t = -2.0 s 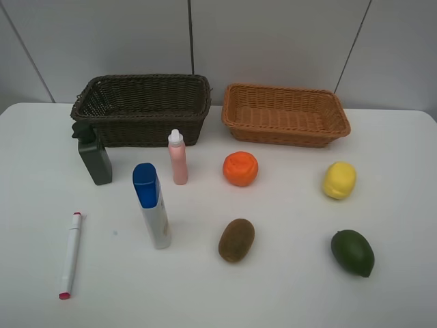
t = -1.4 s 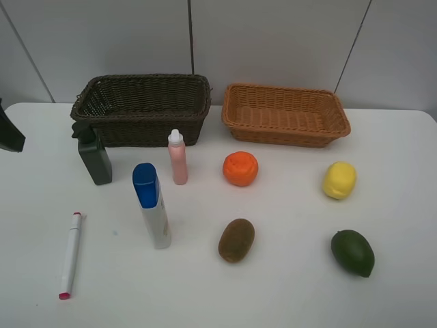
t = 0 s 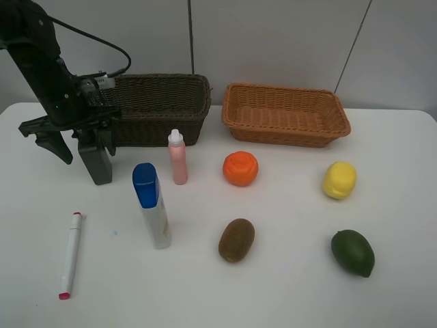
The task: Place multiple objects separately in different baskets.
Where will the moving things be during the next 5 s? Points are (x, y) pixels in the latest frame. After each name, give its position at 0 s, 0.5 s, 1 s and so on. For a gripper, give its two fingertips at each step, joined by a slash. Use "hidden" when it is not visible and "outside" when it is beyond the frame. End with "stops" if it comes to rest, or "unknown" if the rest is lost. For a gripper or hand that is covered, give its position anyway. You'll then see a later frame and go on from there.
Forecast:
dark green pump bottle: (94, 155) (87, 153) (90, 133) (100, 99) (147, 106) (161, 110) stops
small pink bottle: (178, 158) (178, 158) (178, 158) (178, 158) (178, 158) (178, 158) (178, 158) (178, 158) (175, 149) (166, 128) (157, 107)
left gripper: (70, 163)/(113, 155) (68, 159)/(97, 154) (73, 136)/(94, 134) (83, 100)/(103, 99) (84, 77)/(119, 72) (125, 82)/(168, 77) (145, 109)/(191, 106) (148, 148)/(192, 147) (150, 159)/(189, 161) (146, 132)/(178, 132) (142, 105)/(168, 104)

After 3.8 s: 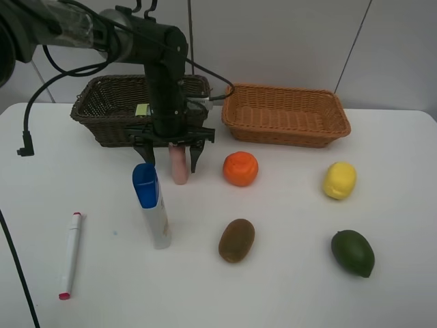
small pink bottle: (178, 158) (169, 137) (161, 115) (152, 97) (148, 104) (146, 106) (146, 106) (146, 106) (146, 106) hidden hidden
white shampoo bottle with blue cap: (153, 206) (153, 206) (153, 206) (153, 206) (153, 206) (153, 206) (153, 206) (153, 206) (153, 206) (156, 187) (166, 131)
left gripper: (152, 170)/(193, 172) (148, 143)/(183, 144) (144, 116)/(172, 115) (141, 91)/(164, 89) (142, 82)/(180, 76) (108, 142)/(165, 140) (94, 196)/(158, 196) (118, 208)/(175, 205) (129, 212)/(176, 210) (135, 183)/(169, 188) (147, 125)/(174, 129)

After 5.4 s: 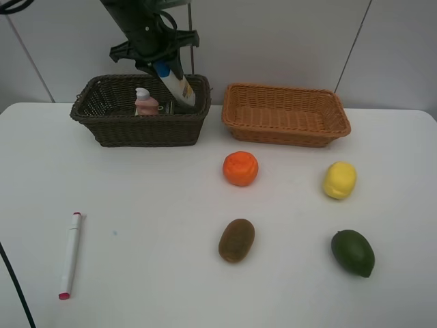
small pink bottle: (146, 106) (129, 113) hidden hidden hidden hidden hidden hidden hidden hidden hidden
white shampoo bottle with blue cap: (174, 83) (160, 103) (156, 111) stops
white marker with red ends: (71, 256) (71, 256) (71, 256) (71, 256) (71, 256) (71, 256) (71, 256) (79, 213) (91, 141) (104, 69) (117, 92)
left gripper: (158, 79)/(181, 79) (146, 69)/(182, 66) (105, 67)/(155, 60) (31, 164)/(92, 159) (21, 239)/(83, 237) (37, 251)/(94, 250) (39, 252)/(94, 250) (51, 207)/(97, 203) (72, 131)/(102, 128) (93, 55)/(107, 53) (87, 56)/(122, 58)

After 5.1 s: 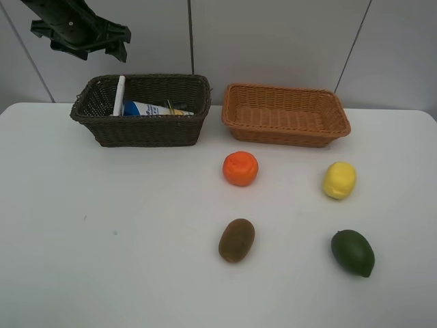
white marker with red ends: (119, 100) (118, 107) (117, 112) stops
left gripper: (85, 59)/(124, 62) (46, 92)/(94, 92) (22, 112)/(76, 110) outside outside outside outside outside outside outside outside
right gripper: outside outside outside outside outside outside outside outside (376, 161)/(425, 171) (337, 163)/(384, 174) (325, 167)/(370, 179)

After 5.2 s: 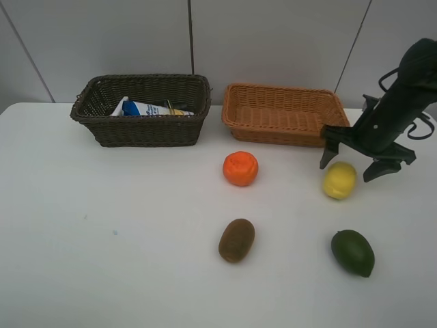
yellow lemon: (339, 180) (341, 148) (343, 116) (340, 92) (316, 98) (292, 104) (272, 109) stops
dark green lime: (353, 253) (353, 253) (353, 253) (353, 253) (353, 253) (353, 253) (353, 253) (353, 253) (352, 255) (347, 200) (341, 140)
right gripper: (322, 169)/(365, 181) (322, 142)/(363, 149) (323, 115)/(361, 118) (324, 102)/(361, 100) (326, 145)/(369, 141) (329, 188)/(377, 182) (331, 236)/(386, 229) (328, 258)/(382, 253) (320, 266)/(373, 259) (318, 211)/(364, 207) (317, 151)/(356, 149)

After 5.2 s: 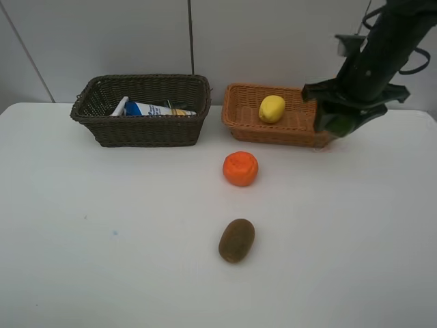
dark green lime: (339, 121) (321, 100) (320, 109) stops
orange tangerine: (240, 169) (240, 169) (240, 169) (240, 169) (241, 169) (242, 170) (248, 155) (258, 121) (268, 88) (297, 108) (293, 120)
right gripper: (317, 131)/(353, 131) (304, 108)/(337, 108) (290, 92)/(328, 96) (260, 128)/(299, 125) (235, 158)/(275, 150) (227, 168)/(265, 162) (227, 158)/(265, 152) (237, 126)/(275, 119) (247, 94)/(285, 86) (281, 105)/(318, 102) (283, 105)/(321, 105)

